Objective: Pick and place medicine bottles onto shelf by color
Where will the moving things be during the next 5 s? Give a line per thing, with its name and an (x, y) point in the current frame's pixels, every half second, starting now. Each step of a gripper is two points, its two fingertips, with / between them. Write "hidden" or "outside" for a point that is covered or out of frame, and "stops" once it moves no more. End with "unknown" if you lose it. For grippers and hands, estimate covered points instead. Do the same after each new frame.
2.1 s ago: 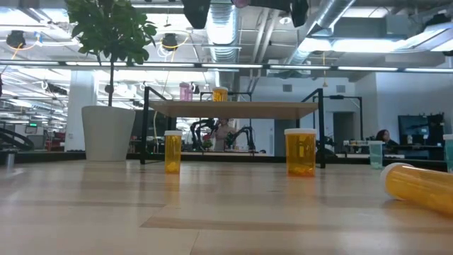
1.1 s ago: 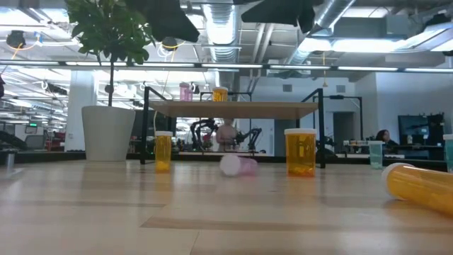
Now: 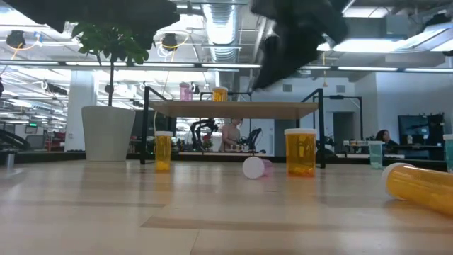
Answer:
pink medicine bottle: (258, 168) (260, 168) (253, 157) (246, 146) (224, 97) (211, 48) (210, 42) (210, 44) (211, 46) (207, 50) (195, 57)
robot's left gripper: (179, 16)/(176, 9) (178, 15)/(175, 7) (178, 16)/(174, 8) (178, 18)/(174, 10) (175, 28)/(168, 10) (195, 22)/outside (211, 39)/(203, 20) (211, 42)/(204, 26) (209, 38)/(206, 31) (208, 45)/(205, 38) (195, 49)/(195, 47)
robot's right gripper: (266, 91)/(258, 92) (281, 149)/(262, 141) (281, 176)/(260, 166) (268, 170)/(259, 165) (231, 107)/(229, 108) (210, 45)/(211, 53) (208, 47)/(209, 54) (208, 49)/(210, 55) (208, 49)/(210, 55) (208, 44)/(214, 61) (233, 50)/(240, 67)

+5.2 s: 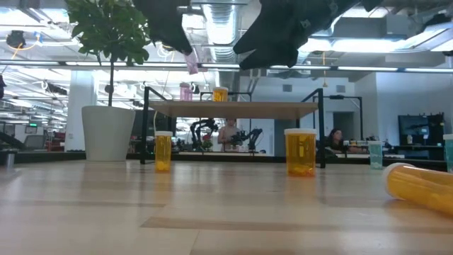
pink medicine bottle: (190, 60) (185, 82) (185, 92) (184, 85) (186, 70) (202, 47) (211, 35) (216, 25) (219, 19) (215, 18) (194, 48)
robot's left gripper: (187, 54)/(189, 52) (181, 77)/(183, 76) (178, 86)/(180, 85) (173, 83)/(175, 83) (179, 68)/(179, 65) (195, 43)/(192, 37) (204, 31)/(200, 23) (208, 23)/(204, 15) (213, 16)/(210, 8) (223, 1)/outside (194, 49)/(195, 47)
robot's right gripper: (235, 51)/(242, 68) (234, 53)/(241, 69) (235, 52)/(242, 68) (235, 53)/(242, 69) (233, 54)/(244, 66) (232, 40)/(244, 54) (253, 16)/(256, 41) (231, 20)/(235, 45) (231, 22)/(235, 47) (230, 20)/(234, 45) (230, 25)/(236, 48)

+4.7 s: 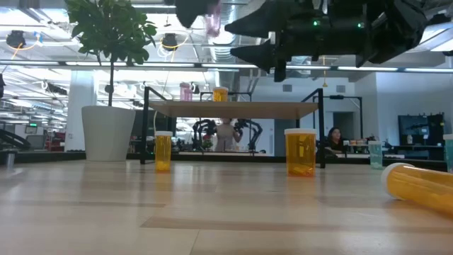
pink medicine bottle: (213, 18) (182, 69) (184, 73) (185, 76) (182, 79) (177, 81) (177, 83) (179, 84) (183, 91) stops
robot's left gripper: (219, 11)/(217, 3) (185, 62)/(187, 61) (184, 74)/(187, 73) (185, 69)/(189, 69) (182, 70)/(186, 69) (177, 75)/(181, 74) (178, 74)/(182, 73) (178, 75)/(182, 73) (183, 86)/(187, 85) stops
robot's right gripper: (226, 27)/(232, 51) (231, 23)/(236, 47) (230, 26)/(236, 51) (230, 29)/(236, 53) (231, 33)/(237, 56) (231, 34)/(237, 57) (231, 34)/(237, 57) (231, 35)/(238, 58) (231, 37)/(238, 60) (231, 41)/(239, 63) (231, 42)/(239, 64)

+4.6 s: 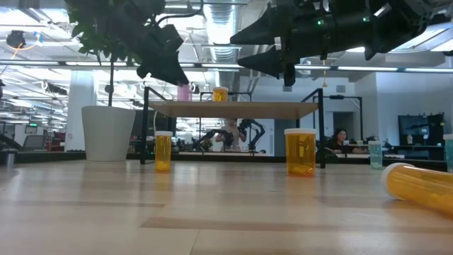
robot's left gripper: (181, 87)/(185, 85) (180, 86)/(183, 85) (175, 90)/(182, 88) (174, 76)/(181, 73) (177, 35)/(179, 26) (181, 3)/outside (176, 7)/outside (175, 11)/outside (175, 11)/outside (175, 10)/outside (161, 2)/outside
robot's right gripper: (231, 41)/(239, 63) (231, 42)/(239, 64) (231, 42)/(239, 64) (231, 43)/(239, 65) (231, 45)/(239, 67) (232, 57)/(241, 77) (230, 45)/(238, 68) (220, 36)/(230, 59) (225, 36)/(235, 59) (233, 51)/(244, 72) (263, 94)/(273, 108)

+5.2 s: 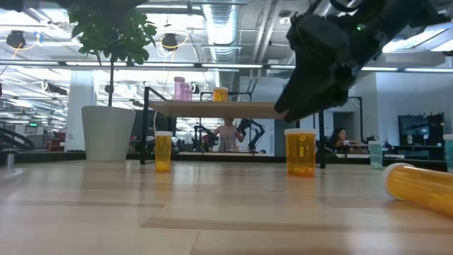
wide orange medicine bottle: (300, 152) (300, 152) (301, 152) (299, 148) (281, 130) (264, 111) (245, 86) (224, 54) (216, 51) (218, 80) (217, 84)
robot's left gripper: outside outside (148, 4)/outside (155, 6)/outside (155, 5)/outside (155, 5)/outside (154, 3)/outside stops
robot's right gripper: (275, 111)/(286, 121) (277, 120)/(289, 128) (283, 128)/(295, 133) (291, 134)/(303, 140) (292, 135)/(304, 141) (285, 127)/(295, 134) (228, 54)/(238, 64) (220, 33)/(229, 43) (213, 38)/(222, 46) (214, 73)/(224, 79) (210, 73)/(221, 80)

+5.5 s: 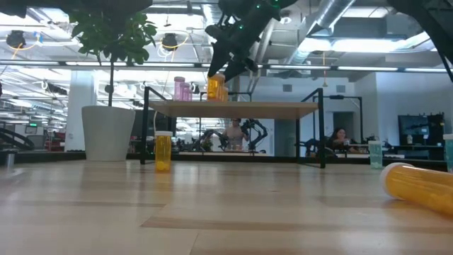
robot's left gripper: (151, 1)/outside (151, 1)/outside (151, 1)/outside (151, 1)/outside outside outside (150, 7)/outside (153, 11)/(146, 1) (160, 18)/(155, 9) (142, 12)/(138, 2) (137, 10)/outside
robot's right gripper: (210, 75)/(220, 82) (209, 74)/(221, 82) (208, 74)/(220, 82) (216, 58)/(228, 67) (230, 38)/(241, 47) (218, 76)/(231, 87) (230, 90)/(241, 104) (221, 106)/(232, 118) (219, 93)/(230, 107) (276, 69)/(283, 84) (354, 104)/(372, 109)

